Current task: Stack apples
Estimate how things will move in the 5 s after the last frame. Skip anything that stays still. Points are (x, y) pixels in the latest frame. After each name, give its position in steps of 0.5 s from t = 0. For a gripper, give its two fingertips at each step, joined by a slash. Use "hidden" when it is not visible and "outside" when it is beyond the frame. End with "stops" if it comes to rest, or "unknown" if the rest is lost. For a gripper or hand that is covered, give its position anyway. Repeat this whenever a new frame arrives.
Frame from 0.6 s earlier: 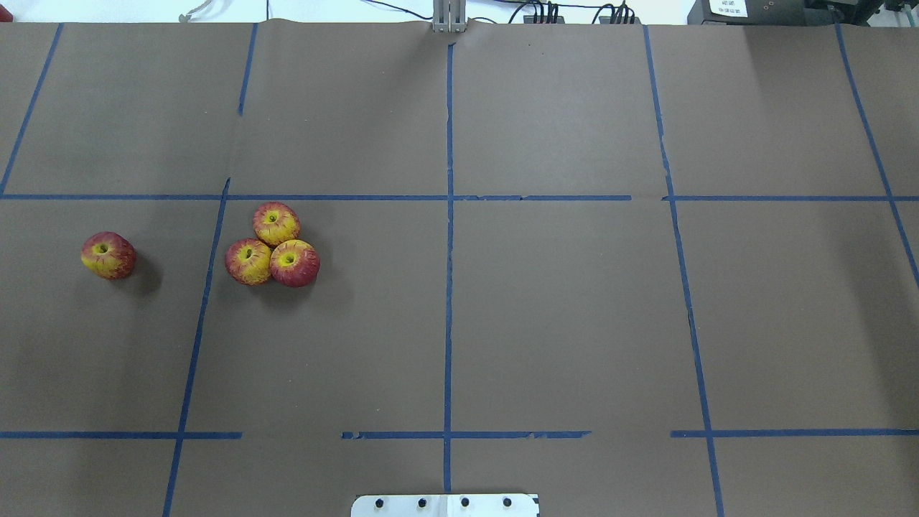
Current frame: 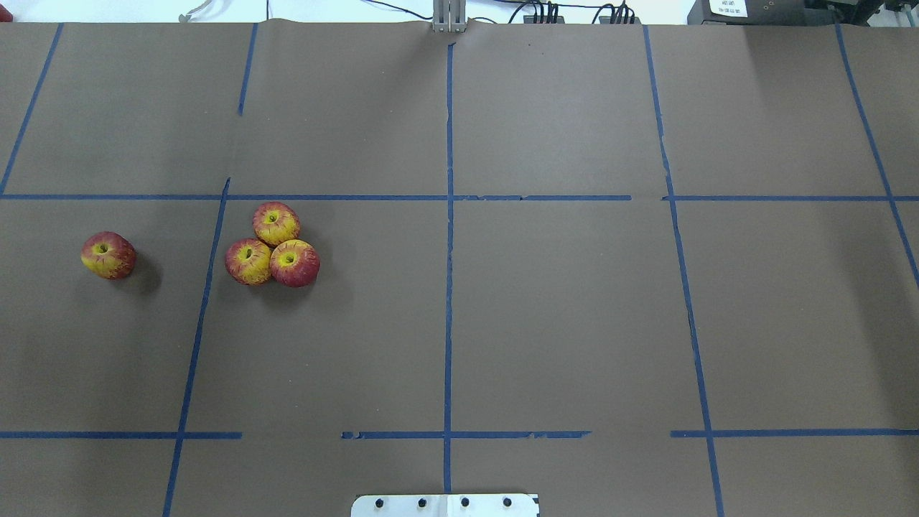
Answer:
red-yellow apple: (109, 256) (109, 256) (109, 256) (109, 256) (109, 256) (109, 256) (109, 256) (137, 241) (183, 217) (229, 214) (249, 226)
robot's left gripper: outside outside outside (33, 194)/(84, 210) (72, 220)/(120, 240) (85, 232)/(132, 252) (90, 240)/(134, 259) (112, 231)/(149, 243) (172, 195)/(212, 198) (217, 208)/(256, 207) (232, 217)/(272, 218)

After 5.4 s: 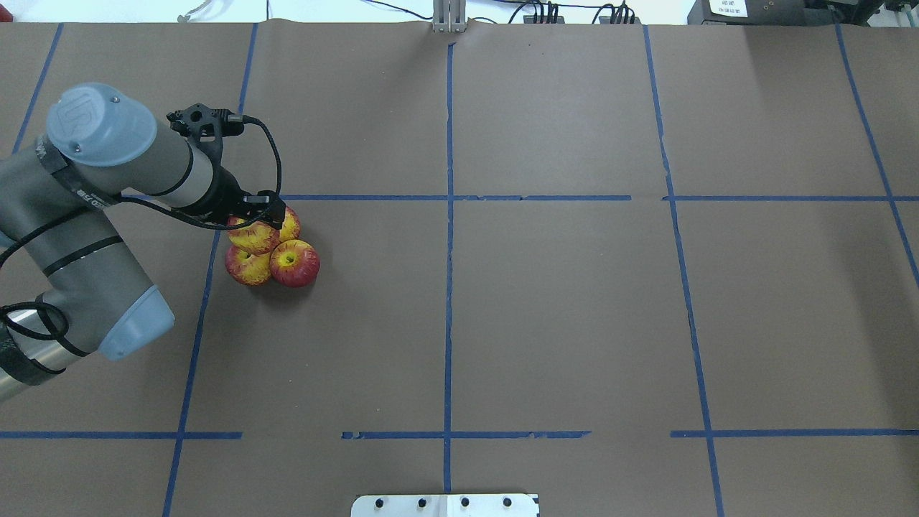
robot's left gripper: (237, 224)/(277, 225) (244, 230)/(283, 231) (242, 229)/(286, 230) (230, 222)/(284, 224) (107, 151)/(170, 158) outside outside outside outside stops

